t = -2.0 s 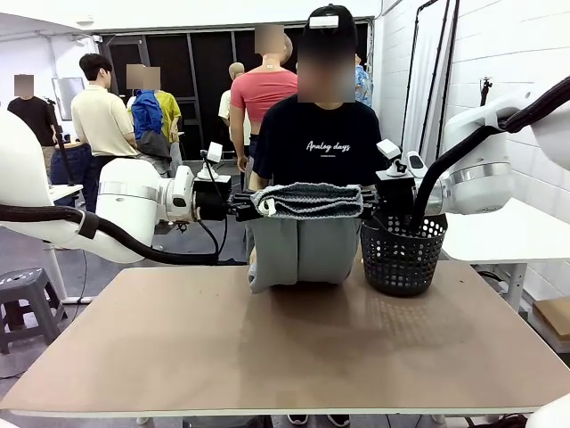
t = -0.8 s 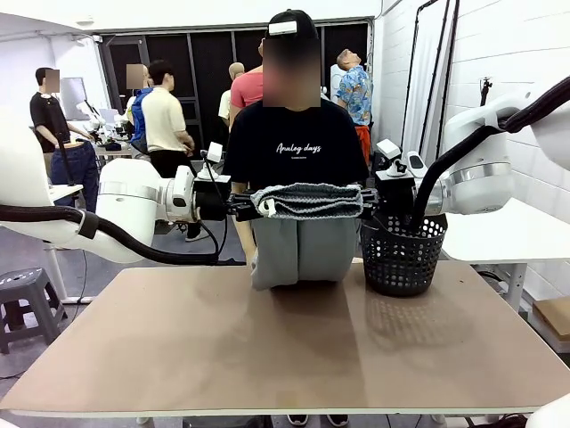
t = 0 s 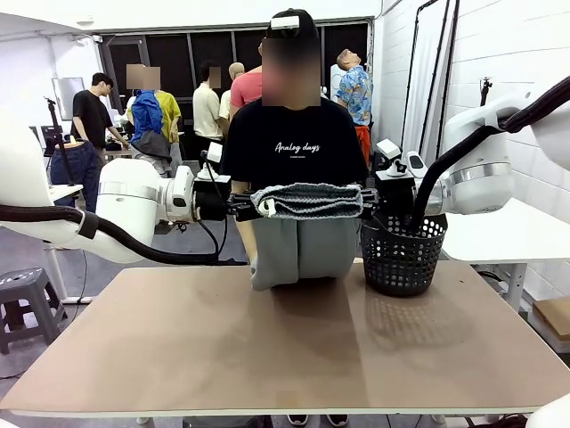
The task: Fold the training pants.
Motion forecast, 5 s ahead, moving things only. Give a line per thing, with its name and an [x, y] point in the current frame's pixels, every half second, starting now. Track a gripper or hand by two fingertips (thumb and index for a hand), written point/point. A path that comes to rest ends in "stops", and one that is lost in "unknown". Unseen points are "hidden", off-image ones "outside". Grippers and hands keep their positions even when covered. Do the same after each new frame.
gray training pants: [304, 234] [304, 235] [304, 236] [304, 238] [304, 240] [304, 244] [304, 246] [304, 241] [304, 235] stops
hand on the left: [266, 256]/[262, 272] [268, 255]/[264, 271] [268, 246]/[265, 262] [265, 207]/[264, 217] [268, 183]/[264, 190] [272, 188]/[264, 197] [264, 196]/[263, 207] [269, 177]/[270, 185] [273, 158]/[277, 162] [275, 152]/[280, 156] [273, 146]/[280, 152]
hand on the right: outside outside outside outside [318, 174]/[321, 183] [325, 184]/[327, 192] [330, 194]/[328, 204] [326, 181]/[323, 188] [322, 168]/[317, 173] [330, 157]/[326, 163] [339, 146]/[336, 161]

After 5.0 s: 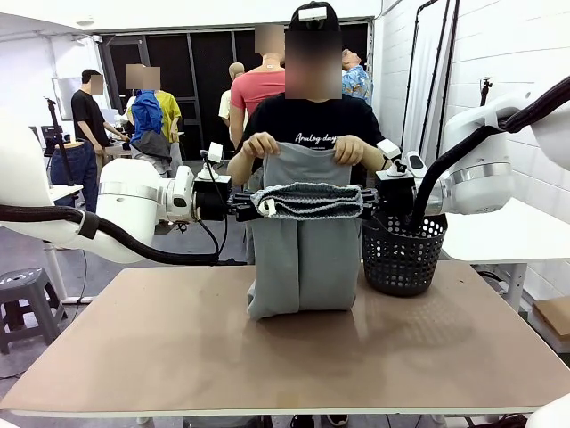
gray training pants: [305, 231] [304, 231] [304, 240] [304, 246] [304, 246] [304, 245] [304, 241] stops
hand on the left: [273, 146]/[280, 152] [262, 143]/[268, 154] [258, 156]/[264, 167] [256, 166]/[260, 177] [257, 168]/[261, 180] [262, 168]/[268, 176] [284, 156]/[304, 143] [298, 163]/[314, 151] [313, 167]/[321, 179] [313, 163]/[319, 176] [313, 161]/[317, 175]
hand on the right: [339, 146]/[336, 161] [343, 144]/[339, 160] [332, 164]/[337, 183] [326, 176]/[338, 190] [327, 169]/[343, 185] [329, 164]/[344, 181] [332, 162]/[332, 179] [329, 158]/[325, 173] [323, 157]/[326, 177] [324, 138]/[328, 155] [325, 127]/[330, 141]

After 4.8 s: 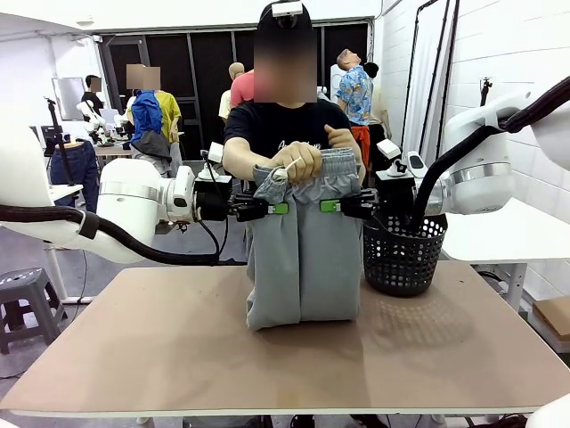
robot's left gripper: [288, 208]/[288, 207] [288, 208]/[288, 207] [287, 209]/[288, 207] [280, 210]/[280, 201] [271, 213]/[271, 199] [268, 216]/[268, 202] [254, 215]/[252, 201] [253, 215]/[248, 199] [252, 215]/[245, 199] [258, 217]/[252, 200] [266, 220]/[262, 203]
robot's right gripper: [320, 205]/[320, 206] [320, 205]/[320, 206] [320, 205]/[320, 207] [318, 202]/[322, 212] [319, 199]/[325, 214] [321, 200]/[326, 214] [329, 202]/[331, 216] [341, 198]/[339, 212] [336, 199]/[334, 212] [331, 205]/[335, 219] [330, 208]/[336, 221]

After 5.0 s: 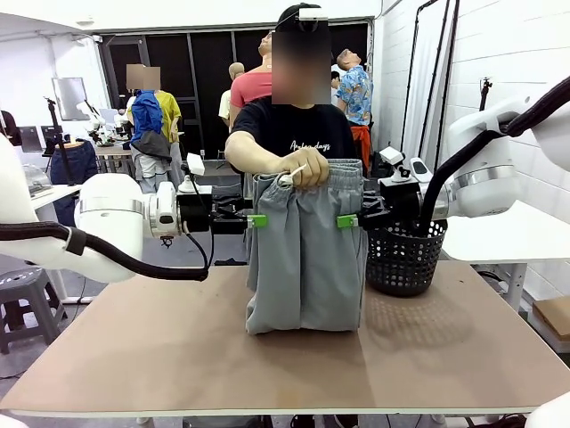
hand on the left: [320, 167]/[323, 182] [318, 168]/[321, 184] [317, 168]/[320, 184] [316, 168]/[318, 184] [315, 169]/[318, 186] [314, 169]/[317, 187] [317, 169]/[318, 188] [323, 170]/[319, 187] [318, 181]/[311, 196] [272, 229]/[265, 244] [254, 250]/[248, 265]
robot's left gripper: [266, 220]/[262, 203] [275, 224]/[272, 207] [286, 223]/[283, 206] [289, 222]/[286, 210] [292, 214]/[291, 209] [291, 213]/[290, 212] stops
robot's right gripper: [330, 208]/[336, 221] [319, 208]/[325, 221] [312, 206]/[316, 218] [313, 206]/[315, 217] [310, 209]/[310, 214] stops

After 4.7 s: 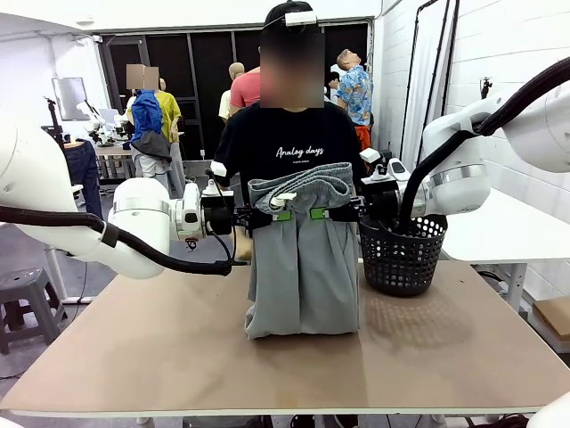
gray training pants: [302, 251] [302, 251] [302, 251] [302, 251] [302, 251] [301, 251] [298, 251] [294, 251] [293, 242] [291, 232] [287, 225]
black perforated basket: [403, 252] [403, 252] [403, 252] [403, 252] [403, 252] [403, 252] [402, 252] [409, 236] [434, 212] [450, 202] [454, 202]
hand on the left: [253, 249]/[247, 263] [255, 251]/[249, 266] [257, 254]/[252, 269] [259, 257]/[255, 272] outside outside outside outside [416, 187]/[429, 196] [429, 186]/[441, 196] [452, 185]/[460, 195]
robot's left gripper: [290, 214]/[290, 213] [290, 214]/[290, 213] [290, 214]/[290, 213] [290, 214]/[290, 213] [290, 214]/[290, 213] [290, 214]/[290, 213] [283, 214]/[283, 213] [275, 219]/[274, 218] [281, 195]/[281, 195] [274, 164]/[274, 163] [276, 168]/[275, 167]
robot's right gripper: [310, 213]/[310, 214] [310, 213]/[310, 214] [310, 213]/[310, 214] [310, 213]/[310, 214] [310, 213]/[310, 214] [310, 213]/[310, 214] [303, 214]/[304, 214] [297, 215]/[298, 215] [301, 197]/[302, 197] [295, 169]/[295, 169] [294, 171]/[295, 171]

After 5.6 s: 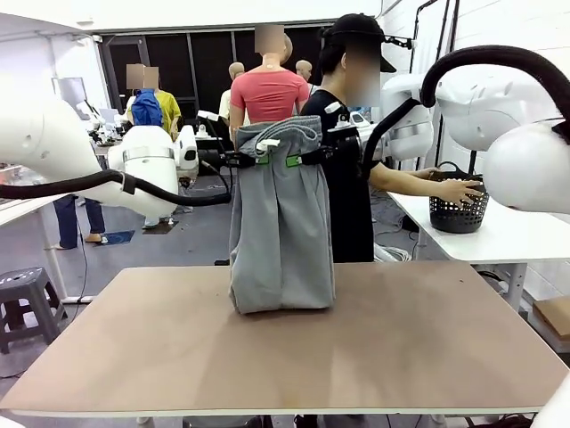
gray training pants: [282, 217] [279, 205] [279, 232] [278, 246] [278, 256] [279, 259] [278, 277] [277, 298] stops
hand on the left: [479, 183]/[483, 193] [420, 229]/[426, 237] outside outside outside outside outside outside outside outside outside
hand on the right: [439, 169]/[446, 177] [404, 194]/[401, 206] outside outside outside outside outside outside outside outside outside
robot's left gripper: [268, 158]/[268, 158] [268, 155]/[267, 154] [269, 186]/[268, 186] [264, 222]/[264, 222] [263, 239]/[263, 239] [264, 244]/[264, 244] [262, 273]/[262, 273] [261, 299]/[261, 300] [266, 290]/[266, 291] [268, 279]/[268, 280] [269, 278]/[269, 279]
robot's right gripper: [286, 162]/[286, 162] [282, 162]/[282, 162] [280, 195]/[281, 196] [284, 222]/[284, 221] [283, 236]/[283, 236] [285, 243]/[285, 242] [286, 273]/[287, 272] [286, 298]/[287, 296] [288, 291]/[288, 290] [288, 281]/[288, 280] [287, 280]/[287, 278]

